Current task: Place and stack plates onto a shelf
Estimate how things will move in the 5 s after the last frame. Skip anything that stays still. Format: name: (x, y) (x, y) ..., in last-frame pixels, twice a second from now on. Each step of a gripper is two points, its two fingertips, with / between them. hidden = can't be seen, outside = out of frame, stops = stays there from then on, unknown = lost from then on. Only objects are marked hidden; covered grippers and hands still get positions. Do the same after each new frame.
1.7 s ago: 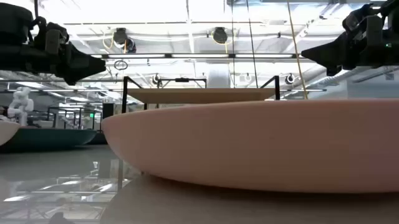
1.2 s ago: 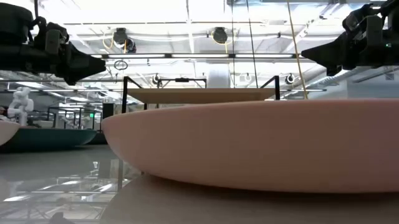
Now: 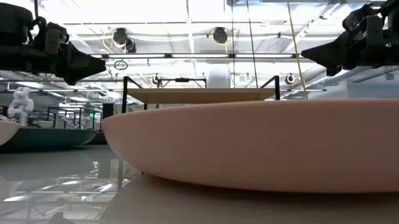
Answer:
robot's right gripper: (302, 60)/(302, 60) (302, 60)/(302, 60) (302, 60)/(302, 60) (302, 60)/(302, 60) (309, 19)/(309, 19) (315, 1)/(315, 1) (278, 34)/(278, 35) (258, 50)/(258, 50) (256, 62)/(257, 64) (243, 83)/(242, 87) (249, 100)/(239, 100)

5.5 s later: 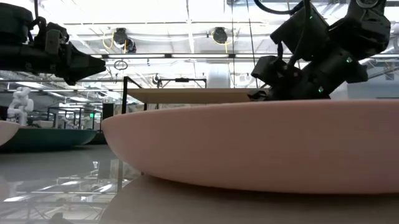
purple plate: hidden (224, 96) (227, 23) (219, 61) (219, 82) stops
robot's right gripper: (245, 139)/(239, 133) (220, 68)/(219, 68) (230, 2)/(230, 2) (214, 52)/(214, 52) (214, 82)/(214, 82) (217, 81)/(217, 81) (217, 83)/(219, 82) (220, 60)/(222, 59) (229, 15)/(231, 18) (235, 28)/(235, 31) (246, 28)/(247, 33)

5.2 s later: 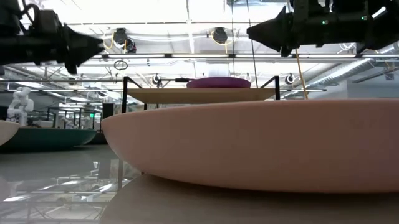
black plate: (107, 138) (107, 138) (107, 138) (107, 138) (107, 138) (107, 138) (107, 138) (107, 138) (107, 138) (107, 138) (133, 106)
robot's left gripper: (105, 47)/(103, 40) (97, 24)/(93, 14) (94, 9)/outside outside (99, 28)/(99, 20) (102, 86)/(105, 83) (102, 106)/(107, 105) (101, 118)/(106, 118) (97, 131)/(102, 132) (92, 138)/(97, 141) (101, 114)/(101, 114)

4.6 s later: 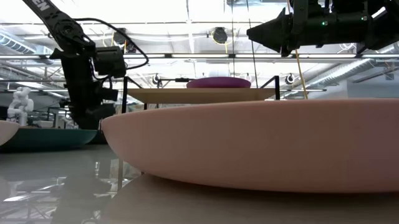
purple plate: (219, 83) (219, 83) (219, 83) (219, 83) (219, 83) (219, 83) (225, 82) stops
black plate: (107, 138) (140, 98) (172, 59) (204, 48) (216, 64) (218, 75) (227, 75) (233, 72) (226, 70) (228, 79) (228, 79)
robot's left gripper: (92, 137)/(95, 139) (106, 100)/(106, 100) (162, 31)/(162, 31) (203, 52)/(203, 52) (207, 65)/(207, 65) (206, 73)/(206, 73) (213, 75)/(213, 75) (218, 72)/(218, 72) (214, 69)/(214, 69) (213, 57)/(210, 58) (202, 58)/(202, 57)
robot's right gripper: (249, 31)/(249, 36) (249, 31)/(249, 36) (251, 32)/(253, 35) (279, 2)/(282, 6) (278, 7)/(280, 11) (278, 7)/(280, 11) (278, 7)/(280, 10) (278, 6)/(280, 10) (278, 6)/(280, 10) (278, 7)/(280, 11) (277, 9)/(279, 13)

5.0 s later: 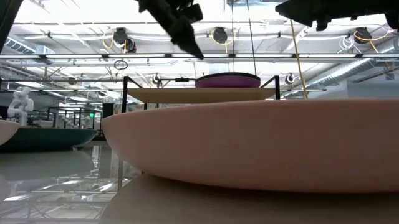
magenta plate: hidden hidden hidden hidden hidden hidden hidden (373, 28) (241, 3) (221, 49) (228, 71)
robot's left gripper: (202, 58)/(202, 57) (183, 30)/(185, 28) (165, 26)/(166, 22) (154, 25)/(156, 23) (150, 34)/(153, 33) (150, 36)/(153, 35) stops
robot's right gripper: (277, 9)/(279, 13) (278, 26)/(279, 31) (278, 10)/(276, 17) (261, 21)/(261, 26) (358, 54)/(346, 68) outside/(397, 105) outside (328, 47)/(328, 48) outside (246, 43)/(246, 43) (253, 70)/(253, 70)

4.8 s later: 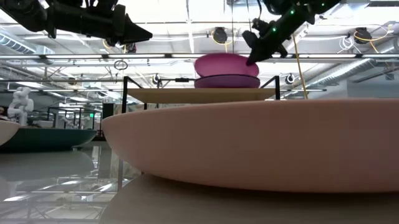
magenta plate: (226, 67) (230, 77) (235, 77) stops
teal plate: (41, 139) (41, 139) (41, 139) (41, 139) (41, 139) (41, 139) (41, 139) (41, 139) (40, 139) (49, 127) (89, 133)
robot's left gripper: (150, 37)/(153, 36) (150, 38)/(153, 36) (150, 38)/(153, 36) (150, 38)/(153, 36) (152, 41)/(153, 40) (130, 61)/(128, 57) (85, 109)/(82, 105) (88, 119)/(88, 117) (80, 131)/(82, 130) (74, 147)/(73, 149) (84, 122)/(84, 122)
robot's right gripper: (249, 62)/(249, 62) (253, 76)/(253, 76) (255, 78)/(259, 78) (255, 65)/(259, 65) (247, 36)/(249, 39) (249, 25)/(250, 30) (256, 17)/(255, 22) stops

